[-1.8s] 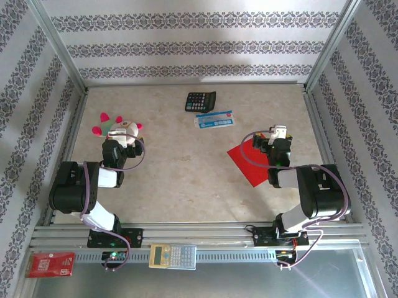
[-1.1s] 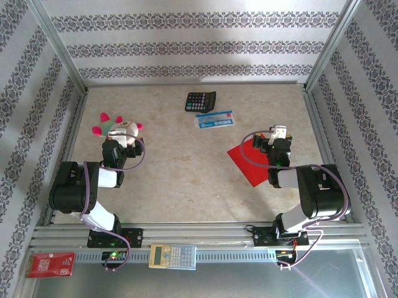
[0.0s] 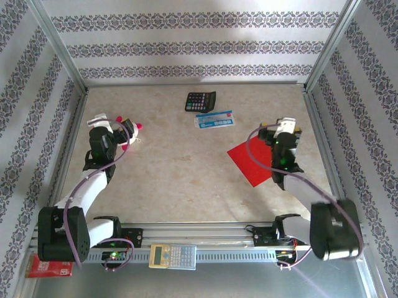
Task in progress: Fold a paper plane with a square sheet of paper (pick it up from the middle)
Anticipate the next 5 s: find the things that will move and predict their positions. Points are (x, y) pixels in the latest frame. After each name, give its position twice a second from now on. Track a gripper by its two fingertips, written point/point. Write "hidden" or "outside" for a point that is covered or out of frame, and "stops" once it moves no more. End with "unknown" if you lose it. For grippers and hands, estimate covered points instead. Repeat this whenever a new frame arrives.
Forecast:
red square paper: (257, 160) (256, 159) (254, 159) (222, 161) (194, 167) (188, 169) stops
robot's left gripper: (104, 127)/(126, 121) (147, 147)/(164, 140) (153, 146)/(171, 140) (144, 152)/(163, 145) (137, 162)/(158, 155) (171, 160)/(192, 165) (178, 163)/(197, 171) (179, 165)/(197, 174) stops
robot's right gripper: (267, 124)/(290, 128) (253, 152)/(268, 160) (240, 151)/(252, 157) (217, 151)/(227, 157) (188, 152)/(198, 158) (241, 137)/(260, 145) (248, 148)/(267, 157) stops

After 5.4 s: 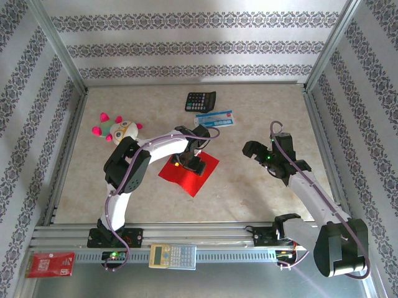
red square paper: (188, 169) (188, 171) (188, 172) (189, 173) (189, 173) (189, 174) (190, 174) (193, 174) (203, 173) (208, 174) (204, 180)
robot's left gripper: (180, 166)/(197, 174) (180, 167)/(194, 174) (182, 167)/(194, 176) (181, 162)/(197, 175) (182, 166)/(197, 178) (182, 166)/(198, 178) (183, 167)/(197, 178) (187, 170)/(196, 176) (212, 163)/(215, 165) (204, 172)/(207, 171) (200, 178)/(203, 177)
robot's right gripper: (247, 148)/(264, 159) (245, 149)/(262, 159) (228, 154)/(242, 162) (228, 149)/(242, 157) (231, 151)/(245, 159) (231, 152)/(245, 160) (231, 153)/(245, 161) (231, 153)/(245, 161) (243, 142)/(258, 150) (228, 157)/(242, 163) (213, 176)/(220, 178)

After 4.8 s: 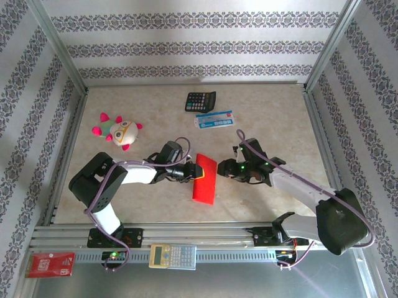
red square paper: (205, 179) (204, 181) (201, 179) (199, 179) (198, 179) (198, 179) (196, 178) stops
robot's left gripper: (201, 177)/(204, 175) (199, 179)/(203, 177) (194, 178)/(203, 176) (187, 178)/(200, 176) (191, 180)/(200, 179) (193, 179)/(199, 179) (188, 178)/(194, 177) (188, 179)/(193, 178) stops
robot's right gripper: (218, 171)/(227, 175) (211, 180)/(215, 181) (209, 179)/(212, 179) (208, 178)/(210, 179) (206, 179)/(208, 180) (207, 176)/(211, 177) (219, 169)/(223, 170) (219, 171)/(223, 173) (213, 176)/(217, 177) (204, 192)/(205, 192) (203, 193)/(203, 194)

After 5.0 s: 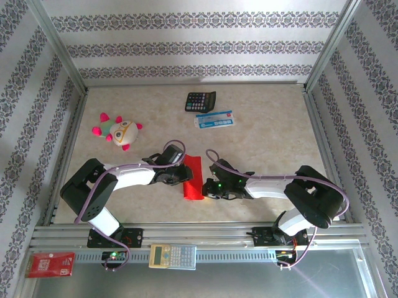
robot's right gripper: (203, 193)/(203, 194) (202, 193)/(203, 193) (206, 185)/(207, 185) (210, 183)/(212, 184) (211, 183)/(212, 184) (211, 183)/(212, 184) (211, 183)/(213, 183) (212, 183)/(213, 183) (211, 184)/(212, 184) (200, 177)/(200, 177) (197, 178)/(197, 179)

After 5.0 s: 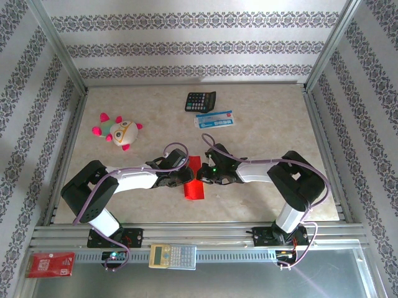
robot's left gripper: (185, 179)/(191, 177) (185, 179)/(191, 177) (179, 177)/(190, 175) (183, 169)/(191, 167) (189, 171)/(192, 170) (182, 176)/(186, 175) (180, 174)/(185, 172) (183, 180)/(186, 179) (181, 181)/(184, 180) (182, 189)/(185, 188) (184, 190)/(187, 188)

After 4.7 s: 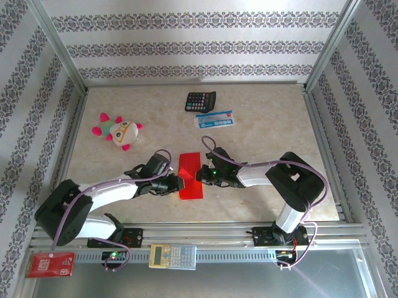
robot's left gripper: (179, 188)/(183, 187) (182, 193)/(185, 192) (183, 195)/(186, 194) (174, 192)/(178, 191) (186, 169)/(188, 168) (182, 166)/(185, 164) (186, 158)/(189, 156) (181, 159)/(184, 158) (183, 154)/(187, 152) (182, 165)/(186, 162) (176, 160)/(180, 158)

